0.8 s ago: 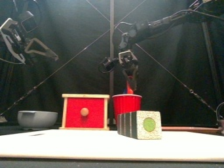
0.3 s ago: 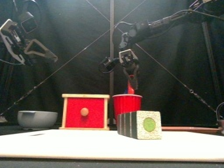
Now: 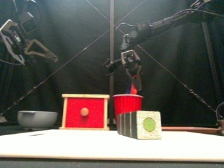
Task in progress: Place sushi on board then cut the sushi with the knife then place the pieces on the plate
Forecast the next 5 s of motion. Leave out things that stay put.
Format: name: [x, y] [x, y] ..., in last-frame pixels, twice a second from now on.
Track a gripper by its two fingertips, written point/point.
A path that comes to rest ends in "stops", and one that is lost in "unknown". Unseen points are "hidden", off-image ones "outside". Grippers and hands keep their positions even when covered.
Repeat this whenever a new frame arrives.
red plastic knife: [130, 100] [130, 100] [130, 100] [132, 96] [134, 78] [135, 58] [135, 45] [135, 49] [129, 69] [126, 71] [124, 74]
robot's left gripper: [52, 56]/[52, 56] [52, 56]/[52, 56] [52, 56]/[52, 56] [52, 57]/[51, 57] [51, 59]/[51, 59] [50, 60]/[50, 60] [53, 55]/[53, 55] [58, 35]/[54, 29] [72, 51]/[64, 35] [88, 66]/[84, 52] [96, 76]/[95, 63]
robot's right gripper: [138, 86]/[138, 87] [139, 86]/[140, 88] [139, 86]/[140, 88] [140, 82]/[140, 84] [140, 66]/[140, 67] [145, 41]/[145, 42] [153, 31]/[153, 33] [162, 41]/[161, 44] [158, 58]/[156, 59] [154, 60]/[153, 62] [153, 61]/[152, 63]

